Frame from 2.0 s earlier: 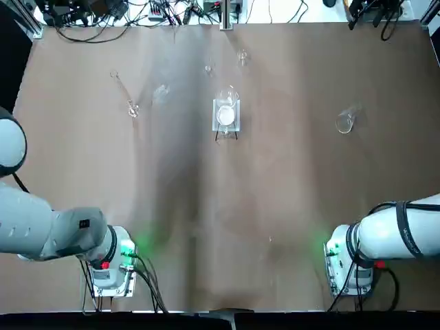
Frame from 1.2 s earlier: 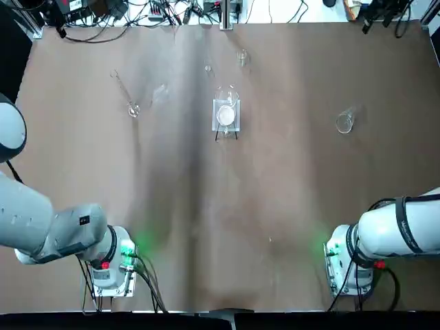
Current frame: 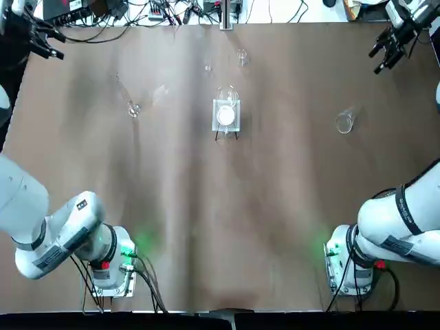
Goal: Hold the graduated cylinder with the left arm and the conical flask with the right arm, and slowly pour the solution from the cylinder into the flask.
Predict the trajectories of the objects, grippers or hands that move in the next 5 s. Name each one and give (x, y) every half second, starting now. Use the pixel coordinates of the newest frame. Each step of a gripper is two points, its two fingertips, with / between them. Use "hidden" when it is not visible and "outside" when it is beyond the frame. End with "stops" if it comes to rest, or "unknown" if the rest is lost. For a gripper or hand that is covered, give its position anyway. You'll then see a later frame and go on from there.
clear glass graduated cylinder: (125, 94) (125, 94) (125, 94) (125, 94) (125, 94) (125, 94) (125, 94) (125, 93) (122, 88) (119, 74) (127, 55)
left gripper: (63, 57)/(65, 40) (87, 75)/(89, 55) (103, 89)/(106, 69) (116, 93)/(120, 73) (120, 95)/(124, 74) (121, 99)/(127, 79) (124, 97)/(128, 83) (125, 95)/(128, 85) (123, 89)/(125, 81) (121, 73)/(124, 65) (131, 54)/(134, 46)
right gripper: (370, 56)/(375, 72) (365, 76)/(373, 92) (361, 88)/(370, 104) (357, 95)/(364, 112) (354, 99)/(361, 116) (352, 101)/(359, 117) (351, 103)/(356, 116) (350, 104)/(355, 115) stops

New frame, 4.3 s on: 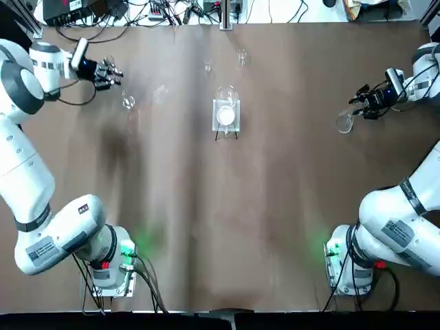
clear glass graduated cylinder: (120, 83) (120, 57) (141, 51) (160, 53) (176, 65) (185, 73) (191, 78) (193, 81) stops
clear glass conical flask: (348, 119) (349, 119) (349, 118) (349, 117) (350, 114) (353, 102) (360, 81) (360, 74) (357, 69) (352, 63) (343, 59)
left gripper: (120, 83)/(123, 76) (123, 55)/(127, 47) (146, 53)/(150, 44) (166, 57)/(170, 48) (182, 68)/(184, 60) (192, 78)/(193, 70) (198, 85)/(199, 76) (199, 88)/(200, 79) (200, 90)/(201, 80) stops
right gripper: (349, 102)/(353, 113) (349, 102)/(353, 113) (350, 101)/(354, 112) (351, 100)/(355, 111) (352, 98)/(355, 109) (356, 85)/(359, 95) (359, 64)/(363, 74) (356, 55)/(361, 65) (351, 48)/(356, 57) (342, 41)/(348, 50) (332, 37)/(336, 46)

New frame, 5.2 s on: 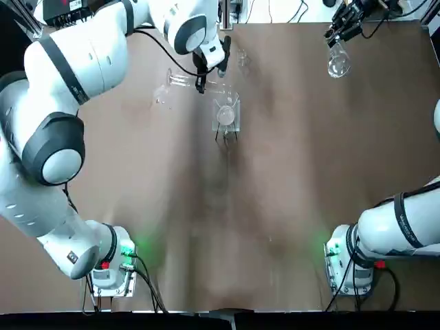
clear glass graduated cylinder: (196, 82) (194, 81) (191, 78) (192, 78) (188, 78) (188, 77) (182, 61) (158, 39) (136, 36) (122, 60) (123, 80)
clear glass conical flask: (338, 59) (325, 60) (314, 63) (301, 68) (288, 72) (281, 74) (274, 76) (265, 79) (258, 83) (256, 84) (254, 85)
left gripper: (201, 93)/(202, 82) (199, 92)/(200, 82) (197, 89)/(198, 79) (197, 91)/(199, 80) (195, 90)/(196, 79) (195, 87)/(196, 76) (190, 67)/(190, 58) (165, 42)/(167, 33) (139, 38)/(143, 29) (128, 62)/(131, 53) (126, 82)/(129, 74)
right gripper: (326, 36)/(330, 45) (311, 37)/(316, 47) (300, 40)/(304, 49) (285, 44)/(288, 53) (271, 51)/(272, 60) (264, 55)/(263, 65) (257, 59)/(255, 68) (247, 64)/(245, 74) (239, 72)/(238, 82) (237, 75)/(236, 85) (234, 80)/(234, 91)

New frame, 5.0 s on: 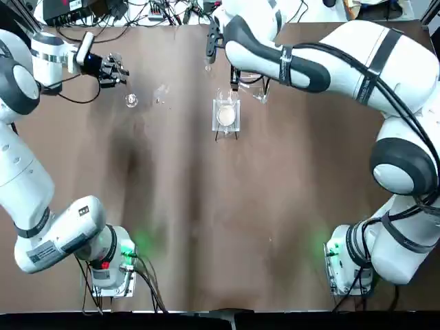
clear glass graduated cylinder: (123, 80) (127, 90) (128, 94) stops
clear glass conical flask: (254, 85) (253, 84) (252, 83) (251, 82) (250, 81) (250, 80) (250, 80) (250, 80) (255, 77) (270, 62) (285, 47)
left gripper: (126, 82)/(129, 74) (129, 92)/(132, 84) (130, 96)/(133, 88) (130, 98)/(133, 88) (121, 102)/(126, 84) (92, 96)/(98, 75) (78, 65)/(84, 47) (90, 48)/(92, 35) (95, 46)/(96, 37) (85, 38)/(98, 36) (76, 30)/(100, 35)
right gripper: (234, 80)/(234, 91) (232, 83)/(233, 92) (232, 85)/(233, 93) (232, 86)/(235, 95) (232, 87)/(235, 96) (232, 87)/(236, 96) (232, 87)/(236, 96) (231, 86)/(234, 95) (233, 77)/(235, 87) (249, 57)/(251, 67) (265, 37)/(266, 47)

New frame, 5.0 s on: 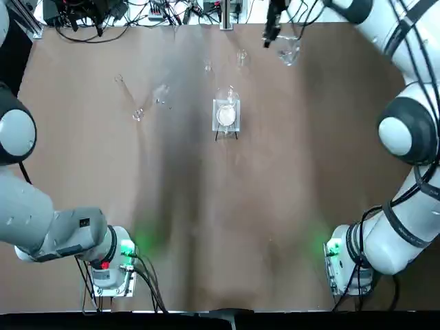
clear glass conical flask: (285, 47) (320, 44) (338, 65) (341, 93) (340, 109) (340, 114) stops
left gripper: (76, 30)/(100, 35) (71, 28)/(97, 33) (70, 27)/(98, 28) (68, 25)/(93, 25) (68, 25)/(93, 25) (67, 25)/(93, 25) (61, 26)/(89, 24) stops
right gripper: (265, 37)/(266, 47) (305, 29)/(308, 38) (329, 47)/(332, 56) (338, 76)/(342, 84) (339, 92)/(343, 101) (340, 98)/(344, 107) (341, 96)/(346, 109) (350, 83)/(359, 103) (362, 53)/(372, 67) (356, 26)/(361, 37) (346, 26)/(358, 21)

